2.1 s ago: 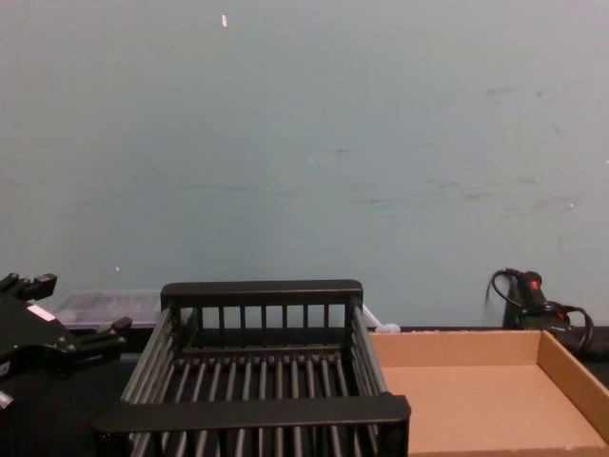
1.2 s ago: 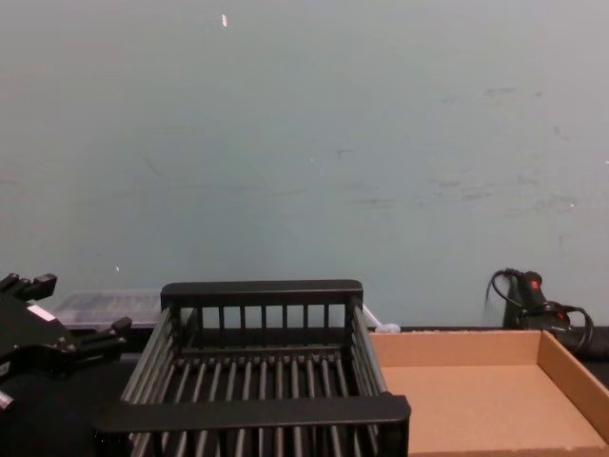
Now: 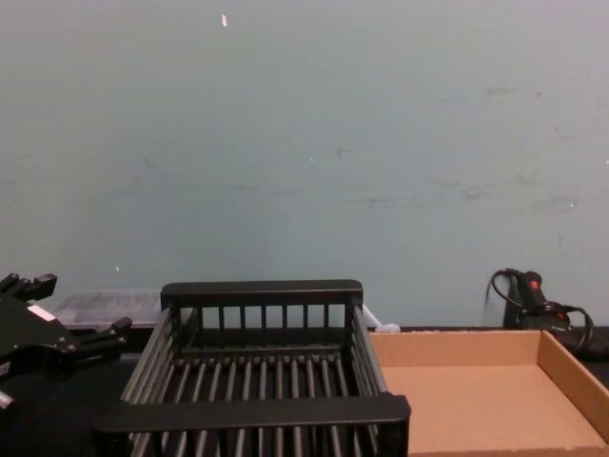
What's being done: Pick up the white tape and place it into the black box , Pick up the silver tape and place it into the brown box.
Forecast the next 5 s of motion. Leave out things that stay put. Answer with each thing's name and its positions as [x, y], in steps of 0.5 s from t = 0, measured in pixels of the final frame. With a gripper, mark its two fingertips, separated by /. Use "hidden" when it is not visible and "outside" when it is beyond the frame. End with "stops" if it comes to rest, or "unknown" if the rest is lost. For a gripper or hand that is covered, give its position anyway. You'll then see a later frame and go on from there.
white tape roll: hidden hidden hidden [599, 417] [546, 388] [442, 337] [361, 331] [340, 367] [319, 404] [311, 420] [310, 422]
right gripper: outside outside outside outside [571, 357]/[582, 349] [462, 310]/[474, 301] [382, 297]/[395, 287] [360, 299]/[379, 286] [338, 301]/[363, 285] [322, 308]/[368, 279] [320, 309]/[378, 275]

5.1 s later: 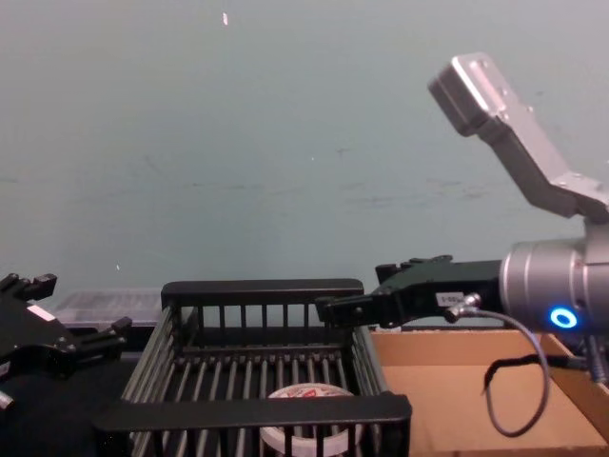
right gripper: [320, 309]/[380, 274] [379, 307]/[438, 273] [446, 412]/[500, 364] outside outside outside outside outside outside outside outside

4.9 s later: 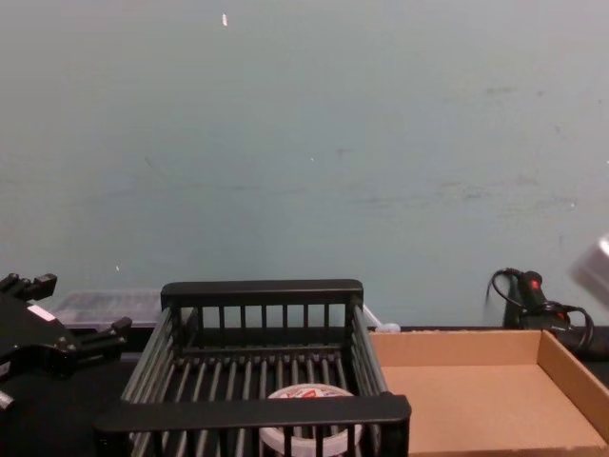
silver tape roll: hidden [513, 432] [530, 379] [535, 381] [533, 414] [533, 427] stops
right gripper: outside [513, 412]/[528, 398] [534, 358]/[549, 348] [537, 355]/[556, 343] [525, 359]/[561, 340] [515, 363]/[570, 337] [544, 344]/[594, 320] outside outside outside outside

